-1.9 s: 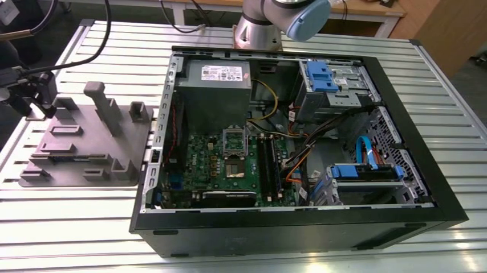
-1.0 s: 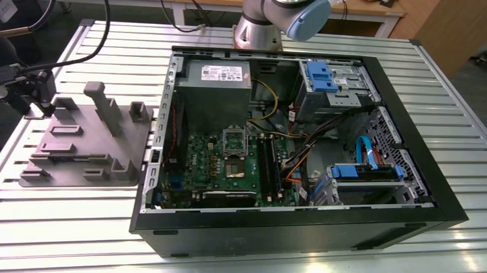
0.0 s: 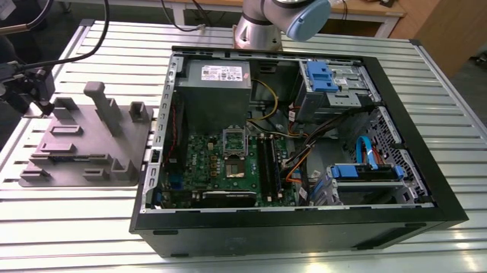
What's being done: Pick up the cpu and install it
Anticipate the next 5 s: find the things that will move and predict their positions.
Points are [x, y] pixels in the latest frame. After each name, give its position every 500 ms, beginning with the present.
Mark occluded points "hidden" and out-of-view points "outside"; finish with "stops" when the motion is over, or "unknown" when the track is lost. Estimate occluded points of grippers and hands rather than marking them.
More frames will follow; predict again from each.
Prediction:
silver CPU chip: [34, 111] [34, 111] [33, 111] [33, 110] [33, 110] [32, 109] [31, 108] [29, 107] stops

